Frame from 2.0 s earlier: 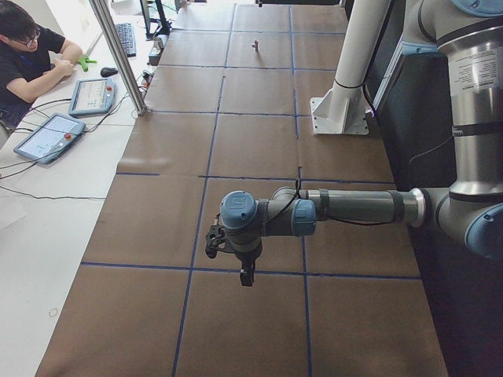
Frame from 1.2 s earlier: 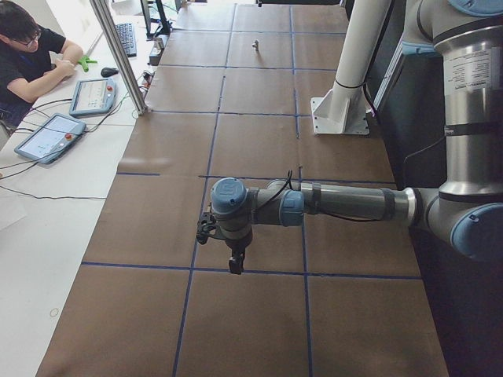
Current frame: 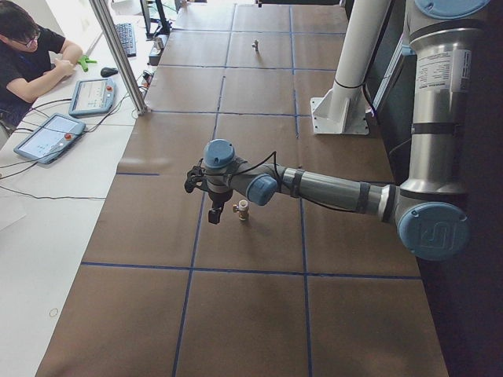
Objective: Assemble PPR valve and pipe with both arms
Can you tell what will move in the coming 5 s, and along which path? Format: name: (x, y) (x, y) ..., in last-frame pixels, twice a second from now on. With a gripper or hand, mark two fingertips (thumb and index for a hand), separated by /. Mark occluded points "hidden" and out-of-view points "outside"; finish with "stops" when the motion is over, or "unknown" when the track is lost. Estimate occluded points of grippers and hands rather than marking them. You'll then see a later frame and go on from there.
white and brass PPR valve: (242, 210) (242, 210) (242, 210) (242, 210) (242, 204) (242, 186) (242, 164) (244, 136) (245, 108) (248, 101) (251, 104)
robot's left gripper: (217, 222)/(226, 201) (230, 215)/(236, 195) (235, 215)/(240, 195) (241, 218)/(246, 199) (243, 215)/(246, 203) (243, 203)/(245, 194) (242, 158)/(243, 150) (250, 114)/(250, 107) (247, 97)/(246, 91) (253, 105)/(252, 99) (254, 106)/(253, 100)

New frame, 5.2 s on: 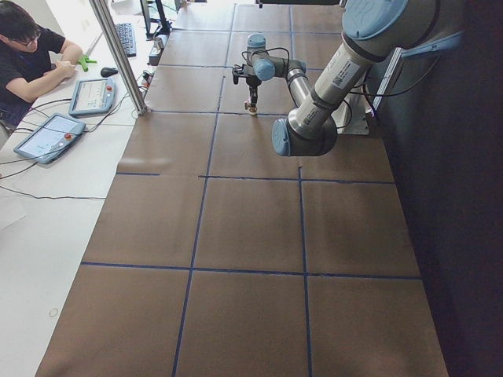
hand on the left: (69, 63)/(75, 68) (69, 63)/(75, 68) (70, 60)/(76, 65) (66, 53)/(69, 57) (58, 54)/(56, 55) (64, 66)/(68, 70) (67, 71)/(72, 75) stops
hand on the right: (61, 64)/(62, 73) (61, 64)/(62, 73) (60, 67)/(61, 76) (58, 73)/(58, 82) stops
robot's left gripper: (254, 107)/(253, 101) (253, 106)/(252, 96) (246, 100)/(246, 87) (234, 124)/(239, 110) (206, 184)/(219, 168) (201, 265)/(214, 240) (220, 284)/(228, 255) (223, 281)/(229, 252) (224, 280)/(230, 250) (225, 276)/(230, 246) (225, 275)/(229, 246)
robot's right gripper: (262, 7)/(260, 2) (262, 7)/(260, 2) (260, 7)/(259, 1) (259, 7)/(257, 1) (257, 7)/(255, 2) (256, 8)/(254, 2) (254, 10)/(252, 4) (256, 24)/(254, 18) (259, 38)/(256, 31) (261, 44)/(257, 36) (259, 46)/(255, 39)

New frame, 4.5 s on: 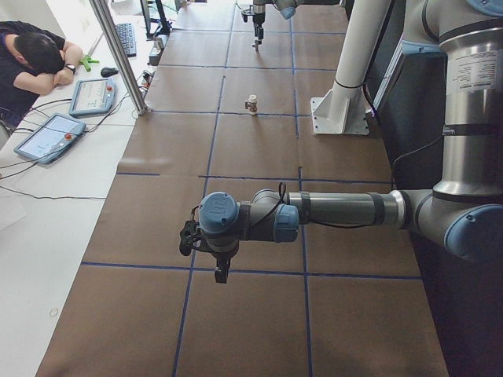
small metal pipe fitting: (255, 46) (255, 46) (255, 46) (253, 45) (249, 43) (244, 46) (247, 61) (249, 71) (251, 79) (252, 87) (249, 88)
robot's right gripper: (261, 44)/(257, 36) (259, 46)/(255, 39) (257, 46)/(255, 42) (257, 45)/(256, 43) (254, 43)/(253, 41) (244, 47)/(244, 44) (245, 61)/(246, 58) (250, 81)/(252, 78) (254, 89)/(256, 86) (251, 88)/(254, 85) (247, 88)/(250, 85)

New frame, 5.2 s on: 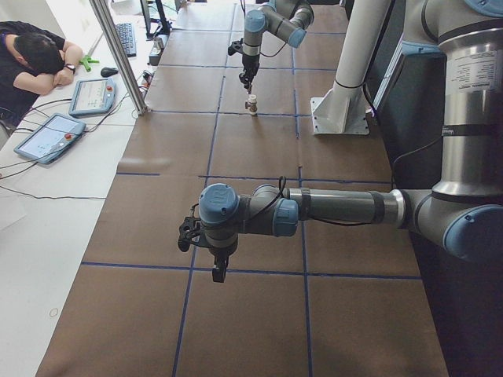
robot's left gripper: (222, 276)/(228, 248) (222, 276)/(228, 248) (222, 276)/(228, 248) (222, 276)/(228, 247) (222, 276)/(228, 248) (222, 276)/(228, 248) (223, 277)/(228, 248) (223, 278)/(229, 249) (227, 279)/(233, 251) (239, 286)/(243, 258) (240, 287)/(244, 258)
robot's right gripper: (247, 88)/(250, 85) (249, 90)/(252, 87) (251, 91)/(254, 88) (252, 92)/(254, 89) (251, 95)/(254, 92) (251, 98)/(255, 93) (248, 95)/(256, 86) (234, 79)/(241, 69) (219, 50)/(223, 41) (229, 24)/(228, 16) (248, 6)/(245, 0)

